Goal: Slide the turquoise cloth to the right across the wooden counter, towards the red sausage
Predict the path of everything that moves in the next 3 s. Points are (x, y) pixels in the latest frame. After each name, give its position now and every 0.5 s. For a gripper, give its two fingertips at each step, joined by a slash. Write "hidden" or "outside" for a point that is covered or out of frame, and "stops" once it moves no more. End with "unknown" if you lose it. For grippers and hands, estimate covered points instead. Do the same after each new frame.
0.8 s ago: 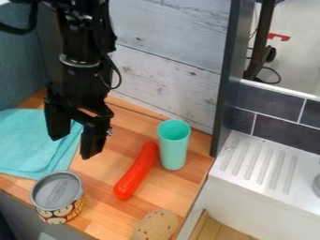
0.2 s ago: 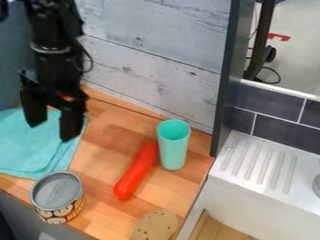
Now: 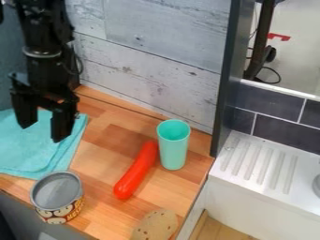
turquoise cloth: (29, 142) (29, 142) (29, 142) (29, 142) (49, 138) (83, 134) (86, 134)
black robot gripper: (27, 126)/(59, 140) (10, 131)/(43, 142) (6, 136)/(36, 144) (7, 140)/(34, 146) (31, 137)/(58, 143) (75, 129)/(101, 136) (65, 118)/(95, 126)

